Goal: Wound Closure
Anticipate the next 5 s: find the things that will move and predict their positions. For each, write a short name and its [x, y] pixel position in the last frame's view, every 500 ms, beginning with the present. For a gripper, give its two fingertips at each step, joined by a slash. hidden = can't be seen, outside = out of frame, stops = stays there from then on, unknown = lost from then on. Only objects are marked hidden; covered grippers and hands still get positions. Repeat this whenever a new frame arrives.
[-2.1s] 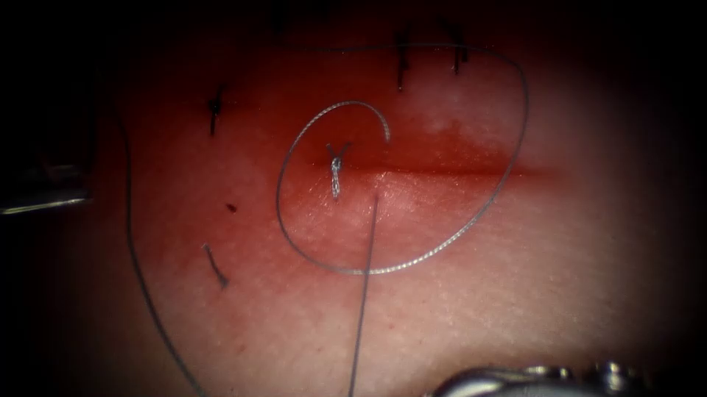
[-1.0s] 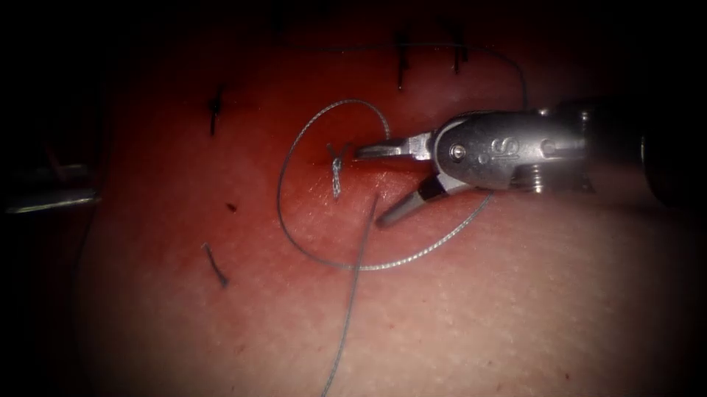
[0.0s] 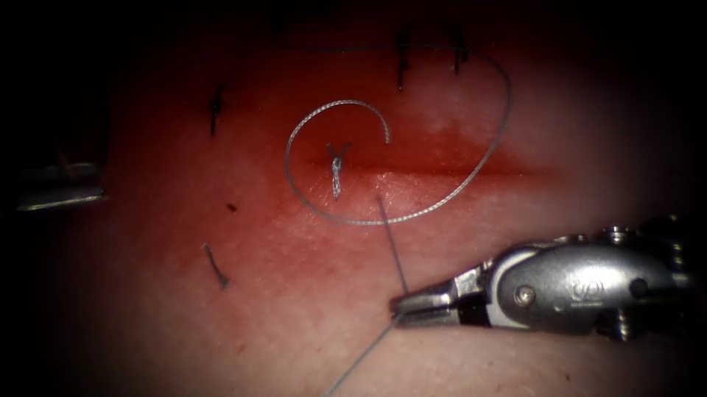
teal braided suture thread: [387, 193] [392, 193] [389, 193] [385, 193] [382, 194] [386, 196] [391, 199] [395, 200] [398, 200] [392, 201] [398, 209]
curved metal suture needle: [85, 147] [91, 143] [91, 142] [92, 142] [93, 141] [94, 142] [95, 143] [94, 143] [96, 140] [104, 135] [109, 135]
left gripper: [96, 172]/[105, 194] [101, 170]/[110, 192] [101, 168]/[110, 191] [102, 167]/[111, 190] [104, 166]/[112, 189] [105, 166]/[114, 190] [106, 167]/[116, 192] [105, 167]/[115, 191] [108, 165]/[118, 188] [116, 159]/[126, 182] [122, 160]/[131, 183]
right gripper: [392, 305]/[394, 321] [358, 396]/[362, 396] [387, 238]/[425, 326] [376, 248]/[399, 302] [366, 257]/[372, 277] [360, 272]/[380, 313] [356, 288]/[397, 364] [353, 215]/[390, 292] [363, 212]/[379, 249] [380, 289]/[384, 304] [375, 250]/[393, 290]

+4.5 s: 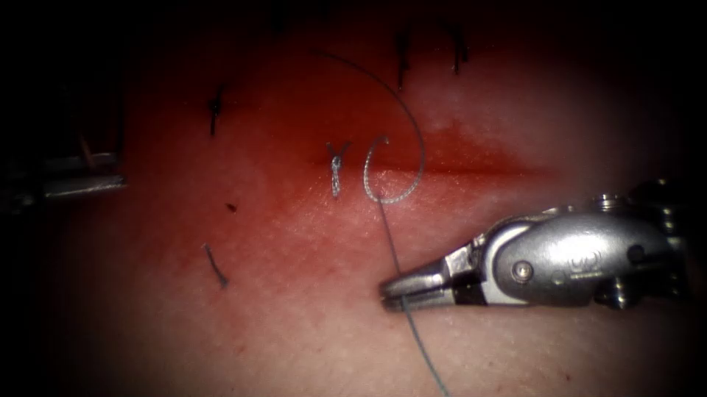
teal braided suture thread: [392, 201] [398, 209] [403, 216] [407, 221] [412, 235] [402, 216] [408, 210] [432, 229] [456, 248] [467, 257] [468, 257]
curved metal suture needle: [104, 135] [109, 135] [114, 136] [119, 137] [120, 138] [129, 132] [142, 125] [155, 121] [168, 116] [173, 116] [180, 123]
left gripper: [116, 159]/[126, 182] [122, 160]/[131, 183] [127, 162]/[137, 185] [132, 162]/[142, 185] [134, 162]/[144, 185] [144, 157]/[153, 180] [159, 151]/[167, 171] [173, 144]/[180, 162] [186, 138]/[193, 154] [191, 138]/[198, 152] [190, 135]/[199, 160]
right gripper: [380, 289]/[384, 304] [375, 250]/[393, 290] [369, 212]/[401, 275] [367, 204]/[384, 240] [385, 261]/[389, 276] [394, 348]/[400, 363] [399, 322]/[399, 341] [410, 220]/[401, 248] [421, 118]/[402, 154] [404, 89]/[388, 116] [375, 100]/[370, 109]

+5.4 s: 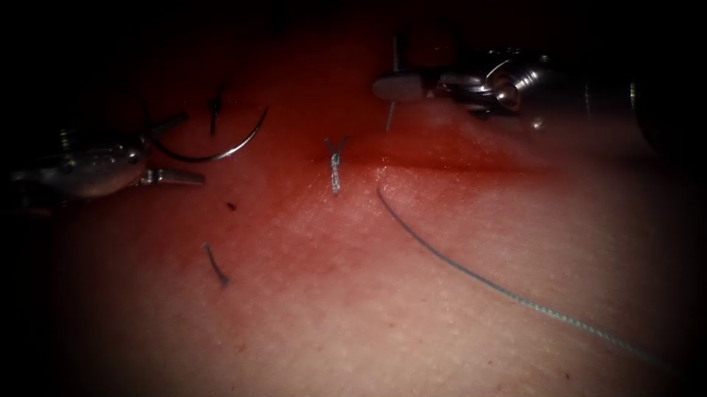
teal braided suture thread: [466, 254] [468, 255] [468, 252] [466, 248] [465, 247] [412, 241] [362, 240] [351, 243] [350, 243] [351, 234] [354, 219]
left gripper: [188, 116]/[204, 180] [220, 146]/[230, 188] [299, 170]/[309, 235] [462, 219]/[465, 322] [580, 277]/[574, 337] [522, 325]/[518, 348] [405, 319]/[403, 334] [370, 299]/[367, 314] [369, 295]/[367, 310] [393, 291]/[388, 311] [432, 286]/[425, 315]
right gripper: [376, 81]/[372, 88] [398, 62]/[391, 94] [450, 64]/[446, 118] [508, 83]/[513, 149] [505, 92]/[511, 158] [474, 112]/[489, 186] [372, 150]/[403, 232] [280, 179]/[320, 261] [248, 204]/[267, 246] [251, 184]/[256, 199] [267, 129]/[271, 143]

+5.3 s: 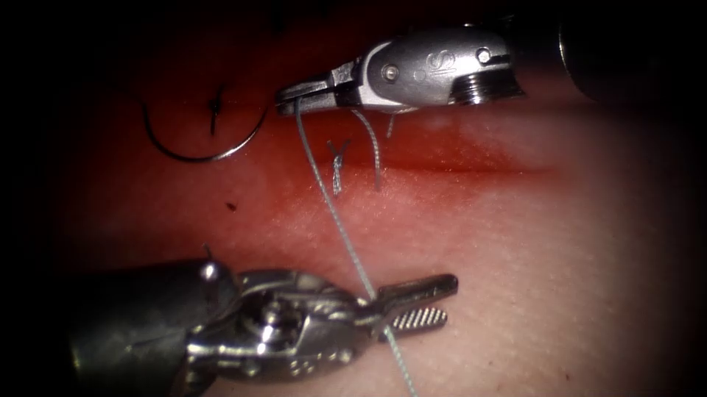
teal braided suture thread: [356, 210] [365, 210] [367, 210] [369, 210] [303, 191] [292, 179] [288, 174] [309, 174] [328, 183] [344, 194] [328, 195]
left gripper: [456, 282]/[446, 318] [436, 296]/[418, 348] [447, 323]/[428, 365] [444, 356]/[439, 369] [307, 260]/[304, 275] [244, 198]/[242, 213] [238, 178]/[236, 195] [274, 156]/[273, 172] [319, 182]/[316, 197] [364, 221]/[359, 236] [318, 180]/[316, 195]
right gripper: [276, 96]/[279, 109] [292, 92]/[294, 105] [295, 88]/[297, 101] [296, 93]/[298, 106] [318, 101]/[328, 131] [338, 112]/[365, 181] [384, 53]/[398, 127] [328, 67]/[330, 92] [296, 61]/[299, 95] [276, 43]/[284, 105] [282, 63]/[294, 135]

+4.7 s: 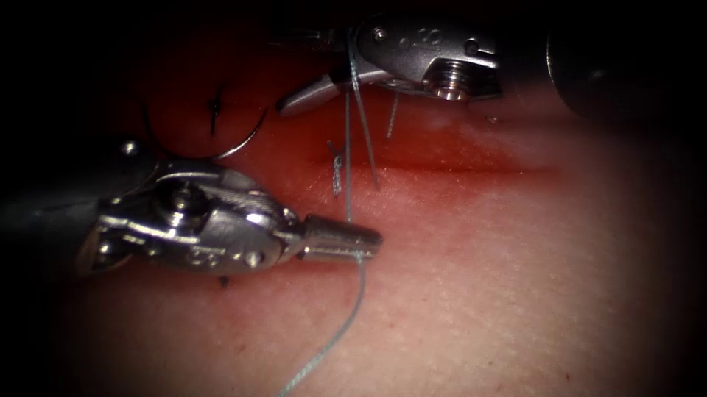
teal braided suture thread: [350, 198] [326, 193] [324, 189] [327, 189] [328, 194] [328, 199] [332, 201] [335, 207] [338, 217] [347, 221] [351, 221]
left gripper: [382, 237]/[377, 251] [304, 141]/[302, 156] [283, 73]/[283, 88] [292, 66]/[292, 79] [308, 83]/[308, 96] [323, 100]/[324, 113] [344, 122]/[345, 135] [353, 152]/[353, 164] [362, 170]/[362, 184] [378, 164]/[378, 179] [386, 160]/[386, 174]
right gripper: [268, 35]/[278, 109] [286, 86]/[304, 157] [294, 141]/[322, 202] [296, 160]/[324, 209] [294, 132]/[323, 182] [293, 105]/[321, 155] [306, 84]/[324, 127] [333, 66]/[334, 100] [365, 68]/[353, 99] [393, 79]/[373, 113] [394, 82]/[369, 112]

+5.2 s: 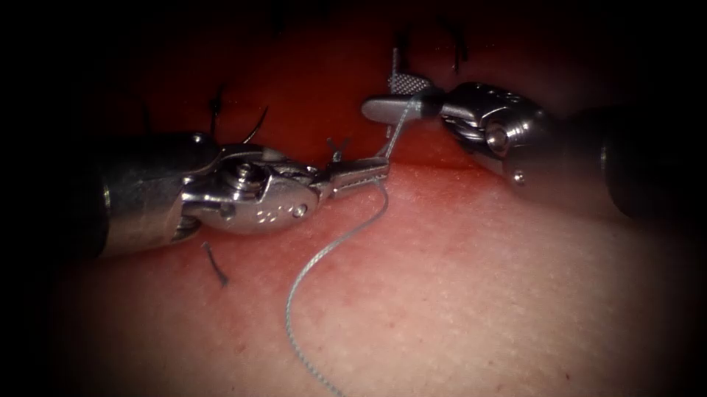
teal braided suture thread: [351, 221] [349, 221] [358, 200] [368, 179] [347, 168] [332, 168] [314, 170] [312, 175] [316, 181] [361, 191] [418, 201]
left gripper: [388, 161]/[388, 175] [381, 161]/[381, 175] [368, 93]/[368, 106] [355, 24]/[356, 36] [351, 0]/[352, 0] outside outside outside outside outside outside
right gripper: [388, 82]/[362, 108] [381, 77]/[377, 84] [383, 108]/[378, 116] [384, 139]/[379, 149] [377, 170]/[369, 182] [369, 177]/[363, 189] [364, 200]/[358, 212] [370, 225]/[362, 237] [361, 247]/[352, 260] [367, 238]/[344, 276] [381, 215]/[339, 286]

